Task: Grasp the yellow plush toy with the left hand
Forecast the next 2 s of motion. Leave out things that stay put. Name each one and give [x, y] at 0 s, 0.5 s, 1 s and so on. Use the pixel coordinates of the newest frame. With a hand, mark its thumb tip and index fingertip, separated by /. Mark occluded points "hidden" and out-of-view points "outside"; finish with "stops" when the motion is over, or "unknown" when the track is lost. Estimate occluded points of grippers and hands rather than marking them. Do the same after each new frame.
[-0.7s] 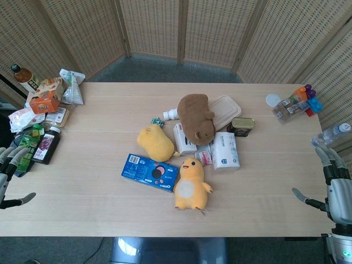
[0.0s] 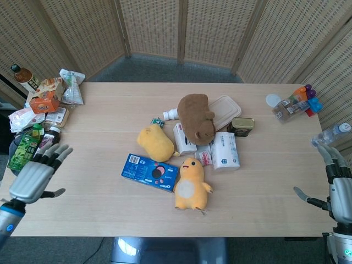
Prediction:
yellow pear-shaped plush toy: [156, 143] [156, 143] [158, 144] [163, 143] [169, 140]
left robot hand: [65, 190]/[73, 148] [112, 157]/[133, 128] [140, 149]/[157, 128] [153, 150]/[168, 129] [157, 146]/[172, 124]
right robot hand: [294, 188]/[318, 146] [299, 184]/[325, 145] [304, 181]/[331, 141] stops

